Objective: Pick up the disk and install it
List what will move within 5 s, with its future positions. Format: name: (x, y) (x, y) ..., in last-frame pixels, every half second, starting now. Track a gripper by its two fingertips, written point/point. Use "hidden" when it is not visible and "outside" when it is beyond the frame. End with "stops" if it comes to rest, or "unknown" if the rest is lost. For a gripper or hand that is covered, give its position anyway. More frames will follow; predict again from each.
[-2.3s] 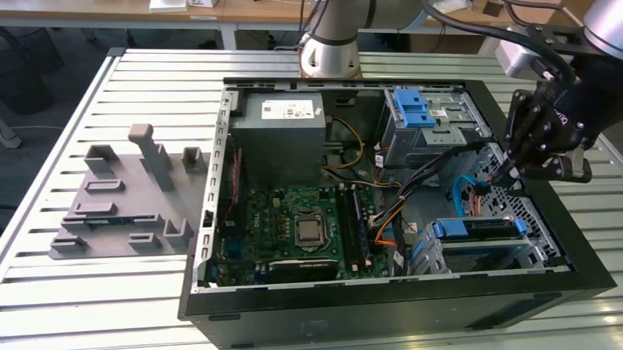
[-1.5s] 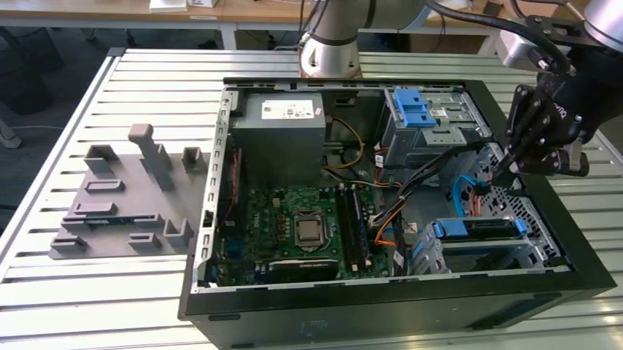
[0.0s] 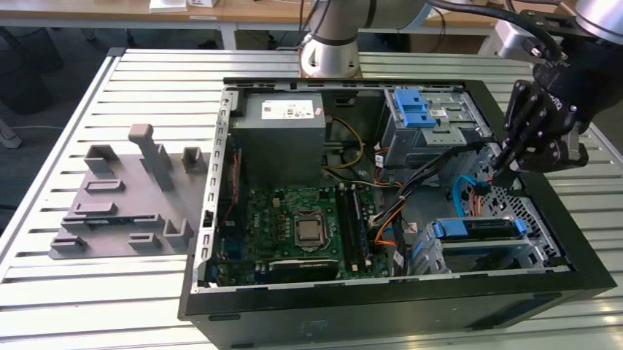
gripper: (502, 168)/(505, 177) (503, 171)/(506, 179) (502, 174)/(505, 182) (502, 176)/(505, 184) (500, 174)/(504, 181) (499, 174)/(503, 182) (499, 173)/(504, 186) (501, 177)/(504, 184) (502, 180)/(504, 183) (502, 182)/(504, 186) (503, 186)/(505, 191)

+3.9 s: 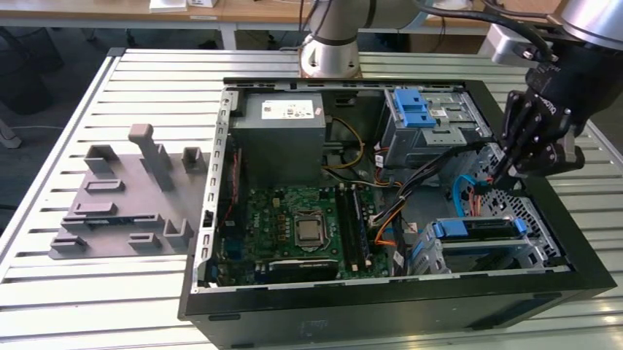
gripper: (502, 179)/(504, 183) (502, 181)/(504, 185) (503, 186)/(505, 190) (504, 189)/(506, 193) (504, 190)/(506, 194) (504, 190)/(506, 195) (502, 190)/(504, 194) (503, 195)/(506, 199) (505, 200)/(508, 205) (507, 204)/(510, 208) (507, 207)/(511, 211)

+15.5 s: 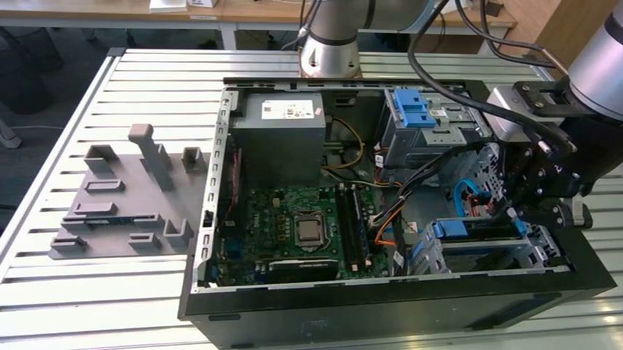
gripper: (500, 214)/(503, 220) (502, 216)/(502, 217) (502, 216)/(502, 217) (502, 216)/(503, 216) (503, 214)/(504, 215) (504, 213)/(505, 213) (506, 211)/(506, 211) (506, 209)/(506, 209) (501, 207)/(501, 208) (498, 205)/(498, 205) (495, 202)/(496, 202)

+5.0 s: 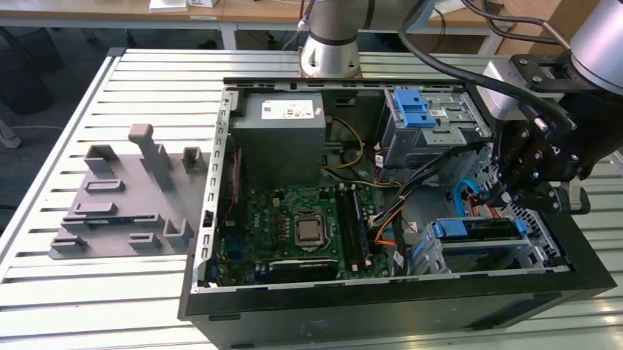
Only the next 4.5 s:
gripper: (495, 202)/(496, 202) (490, 200)/(490, 201) (487, 199)/(488, 199) (489, 196)/(490, 197) (487, 192)/(490, 197) (483, 187)/(488, 199) (480, 188)/(485, 200) (478, 190)/(483, 201) stops

